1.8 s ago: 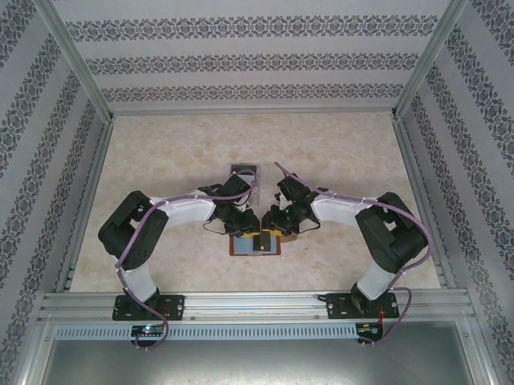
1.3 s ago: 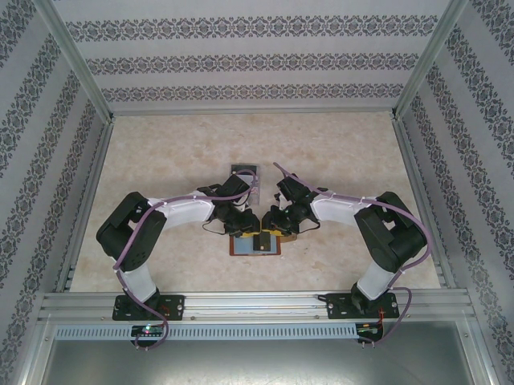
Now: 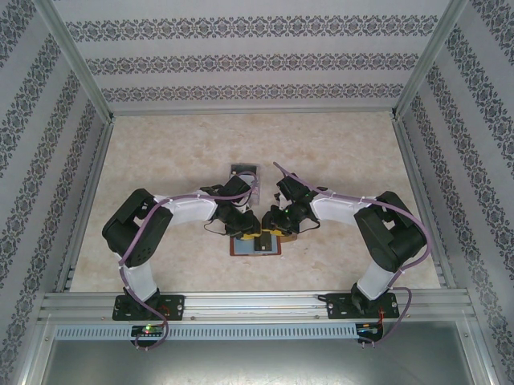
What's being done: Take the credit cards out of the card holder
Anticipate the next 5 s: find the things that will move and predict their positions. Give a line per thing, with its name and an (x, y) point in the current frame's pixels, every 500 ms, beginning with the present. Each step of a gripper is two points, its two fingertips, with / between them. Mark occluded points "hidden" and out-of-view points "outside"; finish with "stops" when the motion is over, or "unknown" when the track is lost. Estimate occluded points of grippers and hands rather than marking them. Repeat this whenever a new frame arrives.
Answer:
black credit card: (263, 238) (263, 238) (259, 238) (254, 238) (250, 230) (244, 217) (243, 201) (244, 184) (245, 167) (245, 165) (243, 170)
robot's left gripper: (254, 237)/(259, 235) (256, 236)/(257, 235) (253, 233)/(254, 233) (249, 232)/(249, 232) (246, 224)/(246, 224) (244, 211)/(244, 211) (239, 202)/(239, 202) (241, 183)/(241, 183) (243, 161)/(243, 161) (245, 163)/(245, 163) (243, 166)/(242, 168)
robot's right gripper: (263, 229)/(271, 232) (263, 229)/(271, 232) (264, 228)/(275, 232) (267, 229)/(278, 231) (268, 220)/(279, 223) (273, 216)/(284, 219) (280, 209)/(292, 212) (287, 205)/(299, 209) stops

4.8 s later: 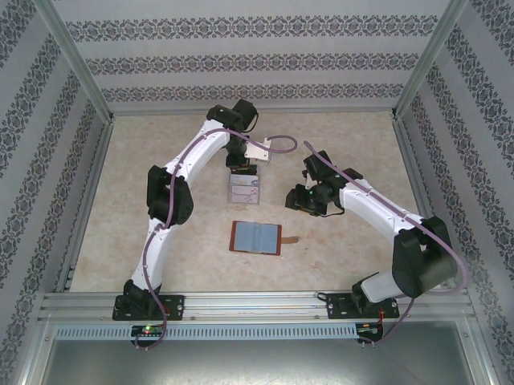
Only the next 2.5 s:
robot's left gripper: (244, 166)/(244, 166) (241, 156)/(240, 162) (226, 149)/(233, 175) (175, 166)/(200, 179) (145, 187)/(173, 186) (149, 187)/(176, 186)
robot's right gripper: (289, 206)/(300, 210) (289, 206)/(300, 210) (298, 196)/(324, 202) (327, 181)/(355, 183) (335, 178)/(362, 179) (334, 173)/(361, 174)

